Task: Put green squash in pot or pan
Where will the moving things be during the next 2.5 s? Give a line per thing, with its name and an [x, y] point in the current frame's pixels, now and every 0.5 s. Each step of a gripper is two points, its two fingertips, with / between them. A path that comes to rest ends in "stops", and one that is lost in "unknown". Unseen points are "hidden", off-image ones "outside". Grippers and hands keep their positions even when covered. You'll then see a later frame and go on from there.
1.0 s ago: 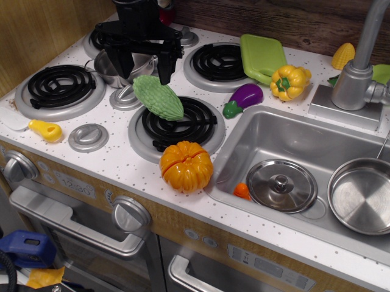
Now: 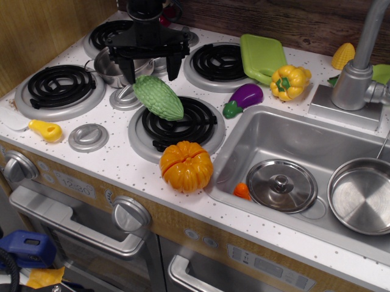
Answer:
green bumpy squash: [158, 98] [164, 97] [173, 96] [167, 87] [121, 50] [108, 39]
black robot gripper: [132, 83]/[172, 80] [143, 93]/[181, 86] [157, 107]/[194, 97] [151, 103]/[187, 95] [104, 67]/[143, 61] [92, 50]/[127, 52]

